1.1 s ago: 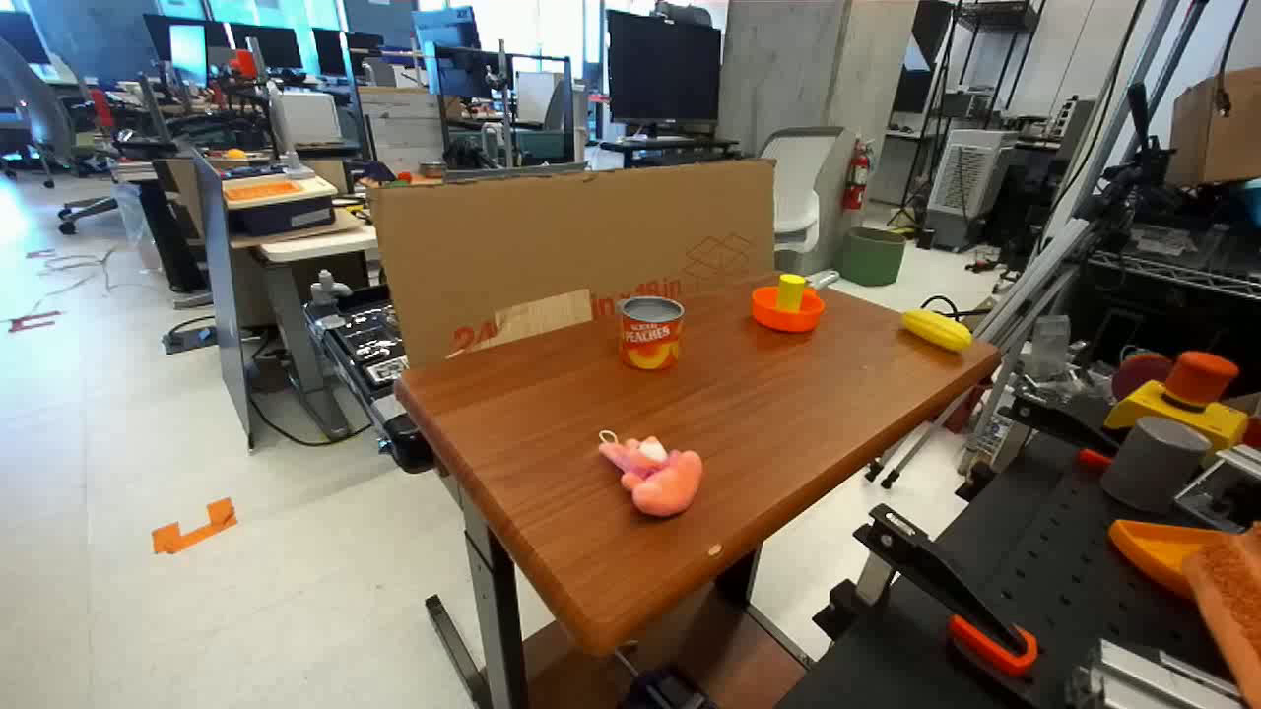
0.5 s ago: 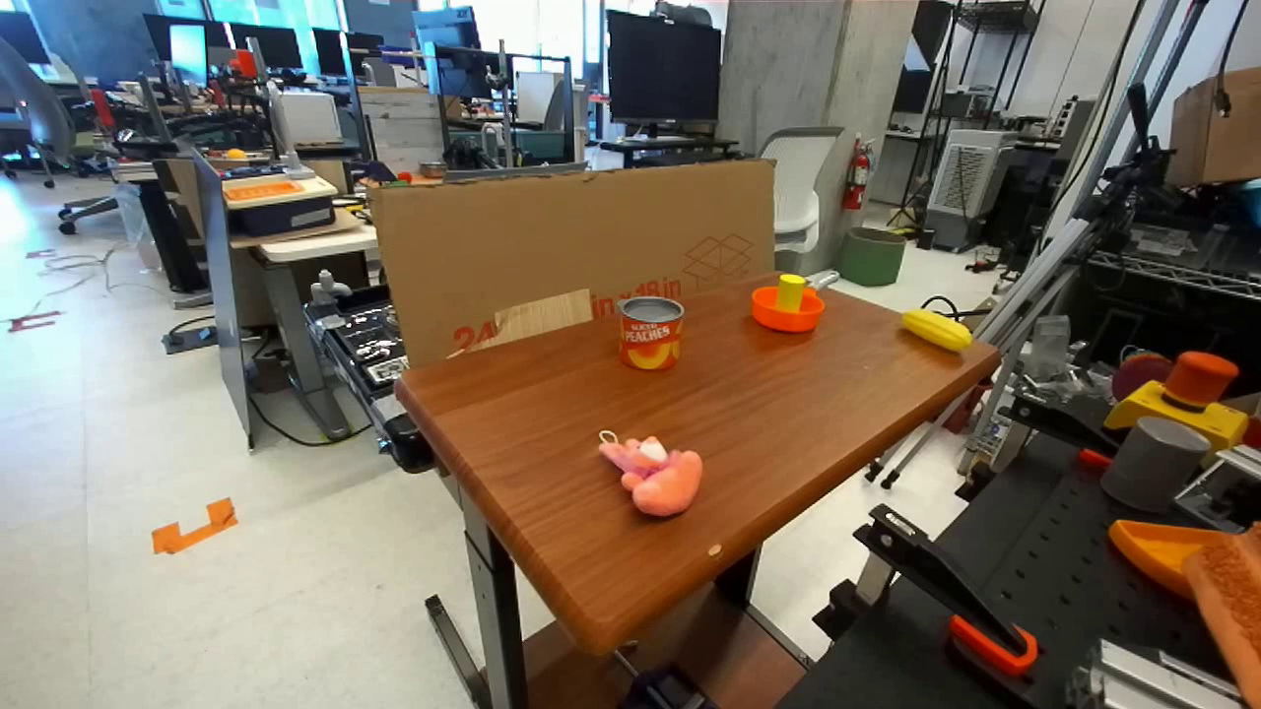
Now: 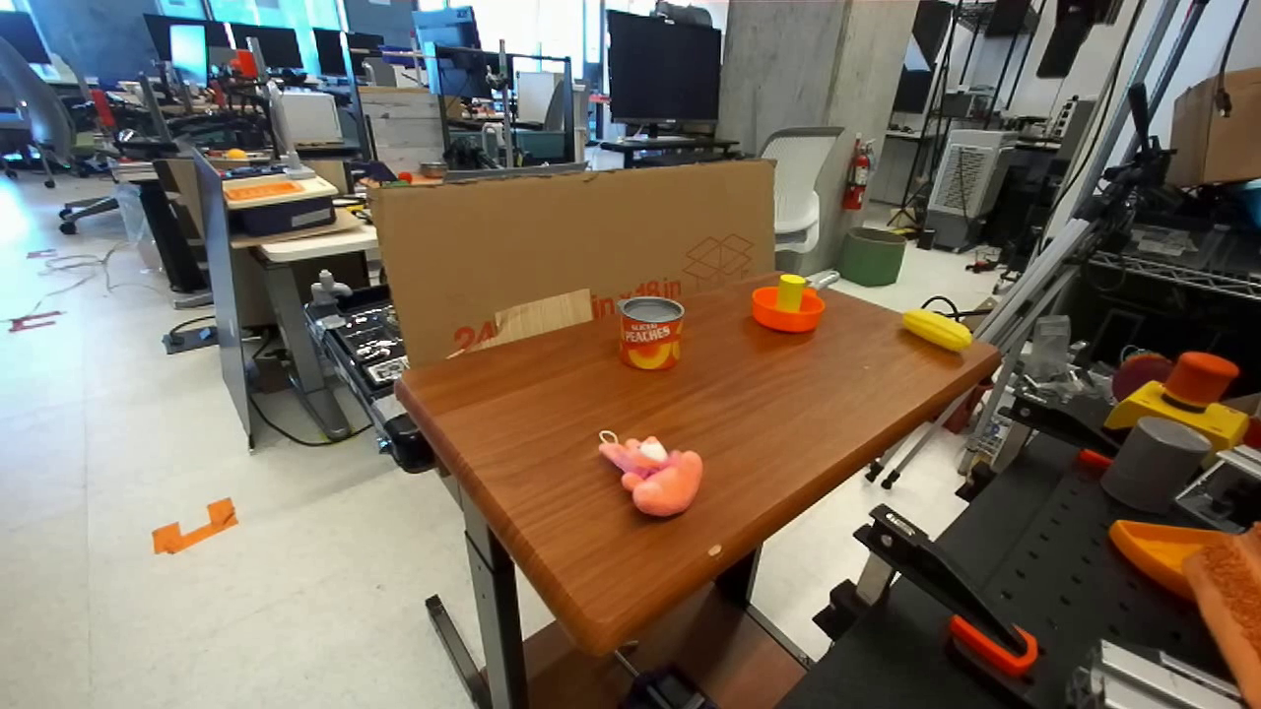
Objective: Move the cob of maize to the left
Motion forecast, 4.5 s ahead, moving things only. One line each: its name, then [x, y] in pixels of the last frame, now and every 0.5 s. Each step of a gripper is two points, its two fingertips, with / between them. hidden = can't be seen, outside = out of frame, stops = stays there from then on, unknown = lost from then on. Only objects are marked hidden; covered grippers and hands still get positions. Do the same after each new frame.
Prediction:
yellow toy corn cob: [936, 329] [936, 329] [936, 329] [936, 329] [931, 331] [916, 311] [869, 287] [815, 316] [804, 372] [804, 383]
gripper: [1051, 77]/[1005, 42] [1006, 205]/[943, 201] [974, 262]/[910, 267] [952, 297]/[888, 306] [938, 329]/[896, 339] [927, 323]/[898, 330] [872, 275]/[845, 280] [800, 318]/[773, 326] [798, 377]/[773, 389] [810, 369]/[772, 392]

